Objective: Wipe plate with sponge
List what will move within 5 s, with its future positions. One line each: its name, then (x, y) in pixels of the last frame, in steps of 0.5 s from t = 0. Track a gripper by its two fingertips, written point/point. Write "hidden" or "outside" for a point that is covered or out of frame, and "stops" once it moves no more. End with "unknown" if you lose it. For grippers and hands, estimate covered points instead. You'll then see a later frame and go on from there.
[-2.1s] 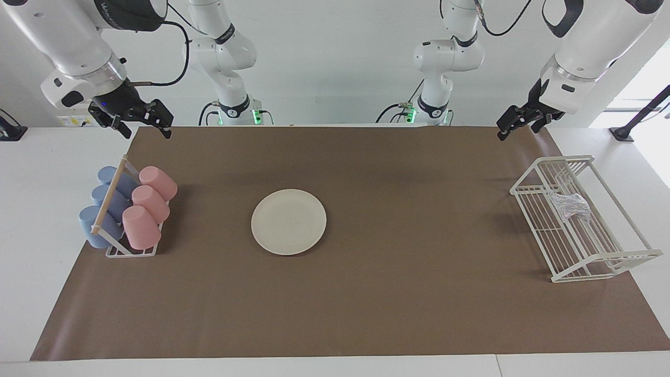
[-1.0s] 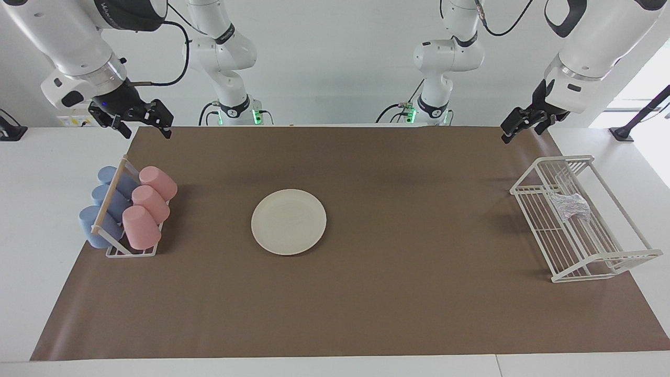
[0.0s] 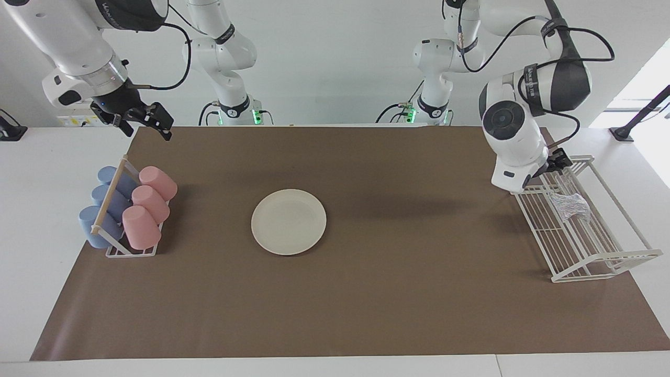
silver mesh sponge: (569, 205) (569, 205) (570, 206) (571, 207) (562, 201) hidden (477, 155) (433, 142) (398, 124) (369, 109) (357, 102)
robot's left gripper: (523, 186)/(560, 171) (539, 210)/(574, 199) (550, 216)/(586, 204) (564, 215)/(575, 211) (568, 211)/(570, 211) (525, 183)/(527, 182) (496, 158)/(497, 158) (447, 146)/(448, 147) (406, 129)/(406, 130) (382, 111)/(382, 113) (368, 107)/(368, 108)
robot's right gripper: (132, 134)/(168, 138) (140, 130)/(170, 141) (160, 126)/(182, 143) (183, 118)/(196, 143) (190, 116)/(203, 141) (190, 116)/(203, 141) (203, 114)/(212, 140) (235, 106)/(242, 133) (277, 92)/(290, 116) (321, 93)/(326, 115) (342, 88)/(345, 109)

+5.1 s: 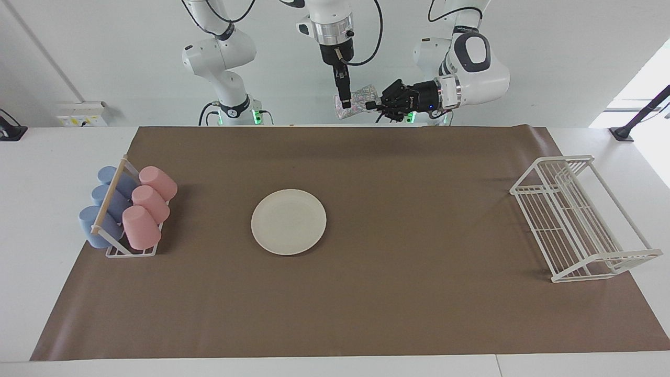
silver mesh sponge: (356, 102) (356, 101) (357, 100) (357, 99) (349, 106) (330, 145) (313, 194) (304, 201) (288, 211) (291, 215) (300, 214)
robot's left gripper: (368, 107)/(368, 108) (368, 105)/(368, 106) (368, 105)/(368, 106) (367, 103)/(367, 104) (368, 98)/(368, 108) (377, 98)/(380, 118) (391, 114)/(402, 130) (406, 127)/(425, 139) (429, 137)/(453, 145) (433, 139)/(458, 145) (435, 140)/(460, 145)
robot's right gripper: (344, 87)/(348, 108) (350, 89)/(354, 109) (351, 95)/(354, 109) (354, 103)/(354, 105) (353, 105)/(353, 106) (326, 153)/(326, 154) (309, 202)/(309, 204) (299, 206)/(300, 208) (278, 218)/(279, 219) (287, 220)/(288, 221) (299, 218)/(300, 219)

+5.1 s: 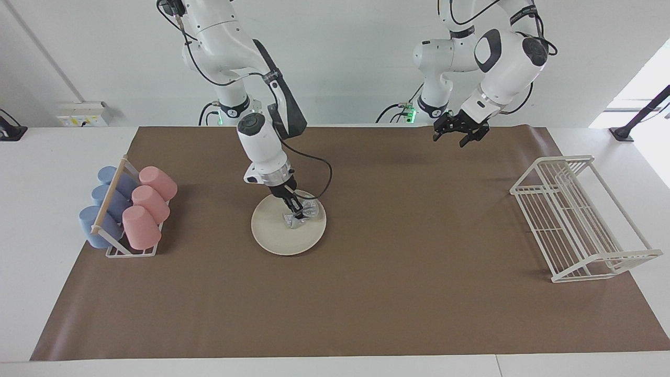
silver mesh sponge: (300, 214) (276, 223) (306, 213) (309, 206) (310, 155) (332, 115) (340, 111) (340, 111) (340, 111) (340, 112) (351, 122)
robot's left gripper: (435, 140)/(460, 145) (436, 140)/(461, 146) (438, 142)/(463, 147) (439, 143)/(463, 147) (436, 146)/(457, 150) (419, 135)/(429, 143) (379, 111)/(388, 124) (353, 105)/(364, 118) (354, 110)/(357, 114) (355, 112)/(356, 113) (362, 116)/(362, 116)
robot's right gripper: (297, 219)/(298, 220) (273, 228)/(274, 229) (302, 217)/(303, 218) (307, 212)/(308, 214) (308, 160)/(309, 162) (336, 114)/(337, 115) (338, 117)/(338, 118) (338, 117)/(338, 118) (338, 117)/(338, 118) (336, 115)/(338, 121) (304, 118)/(323, 135)

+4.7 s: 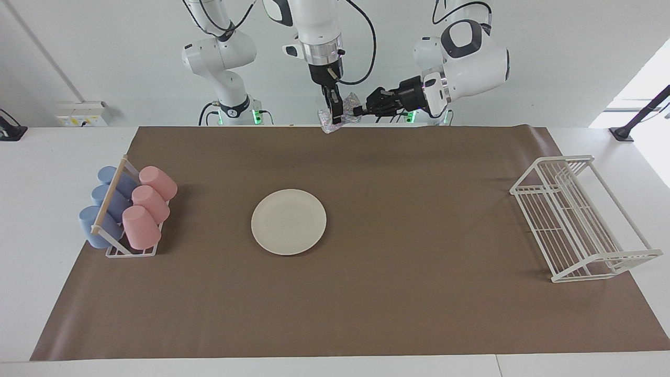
silver mesh sponge: (340, 113) (356, 126) (394, 146) (447, 158) (504, 164) (551, 170) (569, 191) (571, 201) stops
robot's left gripper: (356, 112)/(356, 113) (370, 122)/(370, 122) (405, 143)/(406, 143) (453, 155)/(454, 155) (507, 155)/(508, 154) (554, 157)/(556, 156) (572, 182)/(574, 182) (564, 196)/(566, 195) (563, 200)/(568, 197) (550, 208)/(582, 189) (534, 207)/(566, 188)
robot's right gripper: (333, 114)/(337, 124) (286, 126)/(310, 140) (227, 146)/(261, 150) (188, 151)/(223, 150) (174, 146)/(211, 144) (154, 141)/(191, 140) (147, 142)/(184, 141) stops

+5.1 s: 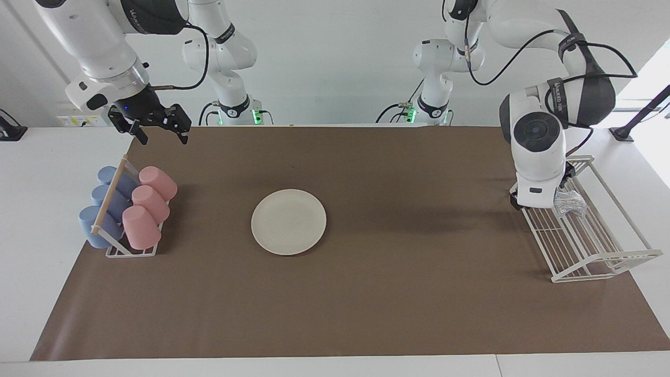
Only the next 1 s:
robot's left gripper: (529, 205)/(560, 186) (515, 175)/(545, 160) (497, 140)/(528, 133)

